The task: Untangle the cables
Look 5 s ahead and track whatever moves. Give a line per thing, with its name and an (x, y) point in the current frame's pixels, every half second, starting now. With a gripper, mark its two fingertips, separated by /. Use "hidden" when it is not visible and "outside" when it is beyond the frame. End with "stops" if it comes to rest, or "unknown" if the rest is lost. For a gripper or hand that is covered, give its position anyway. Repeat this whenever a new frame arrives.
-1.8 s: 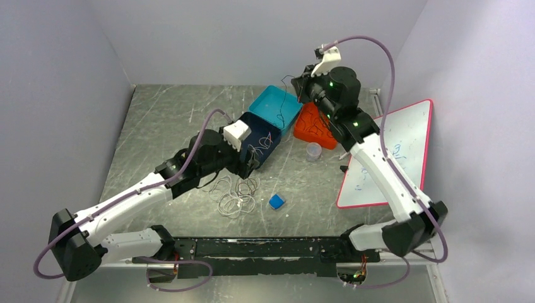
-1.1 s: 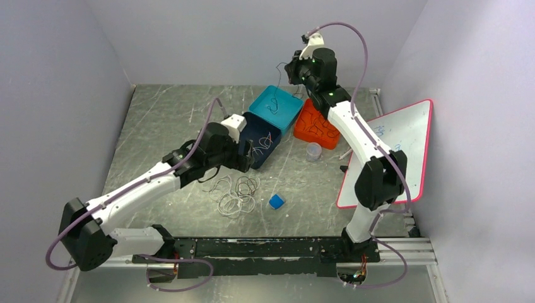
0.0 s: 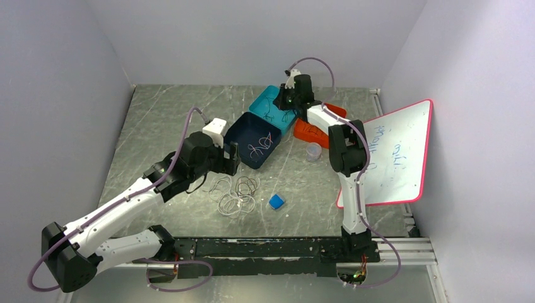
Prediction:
white cable: (236, 198) (236, 198) (236, 198) (236, 198) (236, 198) (236, 198) (235, 195) (230, 173) (219, 163) (207, 151) (188, 130)
robot's left gripper: (219, 152)/(240, 159) (219, 155)/(240, 162) (218, 155)/(240, 162) (218, 161)/(240, 166) (221, 178)/(236, 176) (224, 181)/(234, 180) (229, 179)/(229, 179) (223, 153)/(223, 153) (215, 141)/(215, 141) (204, 122)/(204, 122) (186, 88)/(186, 88)
robot's right gripper: (274, 103)/(274, 103) (274, 103)/(276, 103) (271, 90)/(282, 88) (285, 101)/(297, 100) (301, 140)/(313, 140) (305, 151)/(317, 152) (306, 150)/(317, 151) (287, 144)/(298, 141) (246, 159)/(256, 151) (213, 161)/(220, 150) (199, 170)/(203, 163)

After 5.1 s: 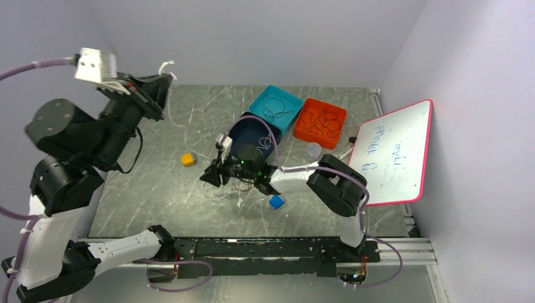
white cable: (181, 123) (166, 113) (194, 114) (222, 114) (235, 114) (238, 117) (242, 124) (244, 130) (244, 133) stops
robot's left gripper: (172, 74)/(172, 74) (163, 43)/(163, 43) (191, 46)/(191, 46) (238, 54)/(238, 54) (233, 34)/(234, 35) (240, 42)/(240, 42) (248, 78)/(248, 78) (253, 103)/(253, 103) (257, 123)/(257, 123) (259, 123)/(264, 125) (255, 121)/(263, 125)
robot's right gripper: (200, 178)/(204, 172) (224, 208)/(228, 201) (246, 172)/(257, 165) (273, 165)/(287, 162) (276, 166)/(290, 163) (276, 166)/(290, 164) (278, 168)/(291, 165) stops

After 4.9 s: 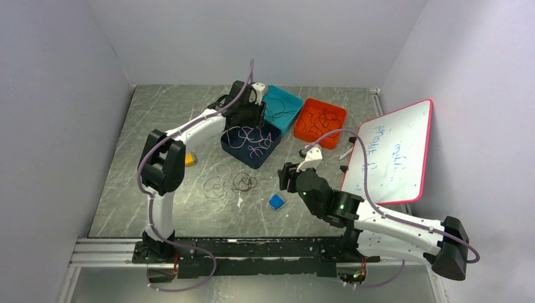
robot's left gripper: (256, 122)/(264, 125) (240, 123)/(248, 125) (239, 131)/(247, 133) (244, 131)/(248, 132) (257, 130)/(258, 131) (254, 122)/(259, 124) (227, 135)/(234, 137) (215, 139)/(222, 140) (212, 144)/(220, 145) (213, 160)/(221, 160) (216, 171)/(225, 170)
robot's right gripper: (279, 170)/(293, 167) (279, 171)/(293, 168) (279, 171)/(293, 168) (279, 171)/(293, 169) (280, 172)/(294, 170) (279, 172)/(293, 169) (266, 165)/(282, 162) (294, 112)/(306, 121) (288, 136)/(300, 142) (264, 158)/(277, 158) (253, 176)/(266, 177)

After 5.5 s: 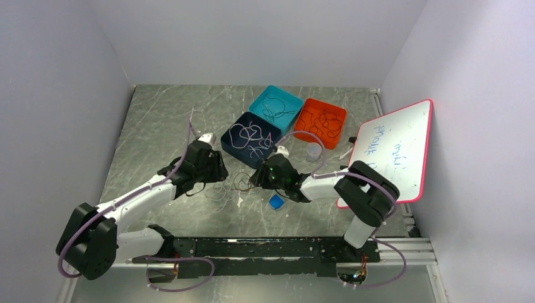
thin dark brown cable: (243, 182) (244, 180) (251, 170) (266, 147) (289, 135) (311, 127) (320, 123) (321, 123) (319, 124) stops
robot's left gripper: (218, 174)/(228, 173) (219, 179)/(228, 178) (222, 183)/(227, 182) (224, 184)/(225, 184) (225, 181)/(225, 181) (223, 179)/(223, 179) (222, 179)/(222, 179) (222, 177)/(223, 177) (222, 176)/(222, 176) stops
robot's right gripper: (250, 179)/(257, 180) (253, 180)/(253, 180) (255, 162)/(255, 162) (273, 139)/(273, 139) (295, 124)/(295, 124) (321, 118)/(321, 118) (333, 106)/(333, 106) (335, 105)/(335, 105) (324, 113)/(324, 113) (323, 111)/(333, 113) (306, 112)/(320, 114)

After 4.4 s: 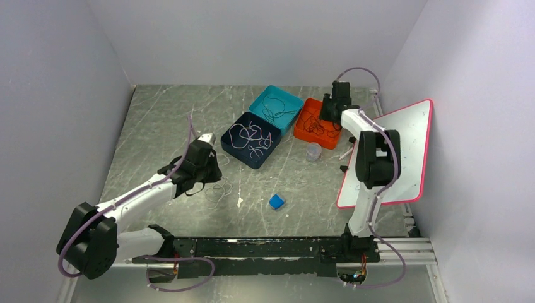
white cable: (220, 184) (218, 185) (218, 186) (217, 187) (217, 186) (219, 186) (220, 186) (222, 185) (223, 183) (233, 165) (249, 142)
robot's left gripper: (221, 174)/(221, 174) (221, 172)/(222, 172) (219, 168)/(226, 167) (214, 175)/(222, 174) (214, 178)/(220, 177) (212, 187)/(216, 187) (213, 187)/(216, 186) (213, 187)/(216, 187) (213, 187)/(216, 187) (213, 187)/(218, 186) (211, 185)/(220, 183)
robot's right gripper: (322, 116)/(330, 118) (318, 106)/(332, 109) (257, 168)/(270, 166) (243, 187)/(256, 184) (230, 175)/(242, 171) (224, 174)/(235, 171) (222, 175)/(230, 174) (225, 172)/(228, 172) (228, 165)/(228, 165) (235, 144)/(235, 144) (253, 102)/(253, 102)

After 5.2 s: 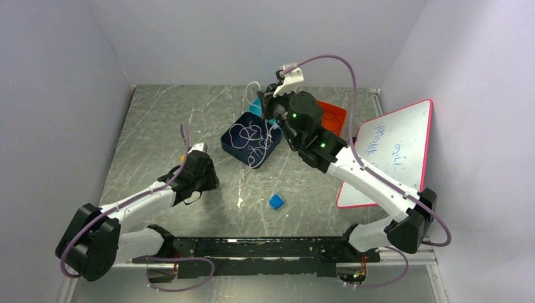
white cable: (257, 131) (255, 120) (252, 103) (254, 92) (253, 106) (260, 90) (259, 91) (247, 113) (247, 126) (247, 133) (247, 135)
robot's right gripper: (260, 91)/(260, 91) (265, 63)/(265, 63) (257, 35)/(257, 35) (268, 11)/(268, 11) (253, 56)/(253, 56) (257, 42)/(257, 42) (258, 23)/(258, 23) (248, 61)/(248, 61) (250, 89)/(250, 89) (259, 101)/(259, 101) (253, 112)/(253, 112)

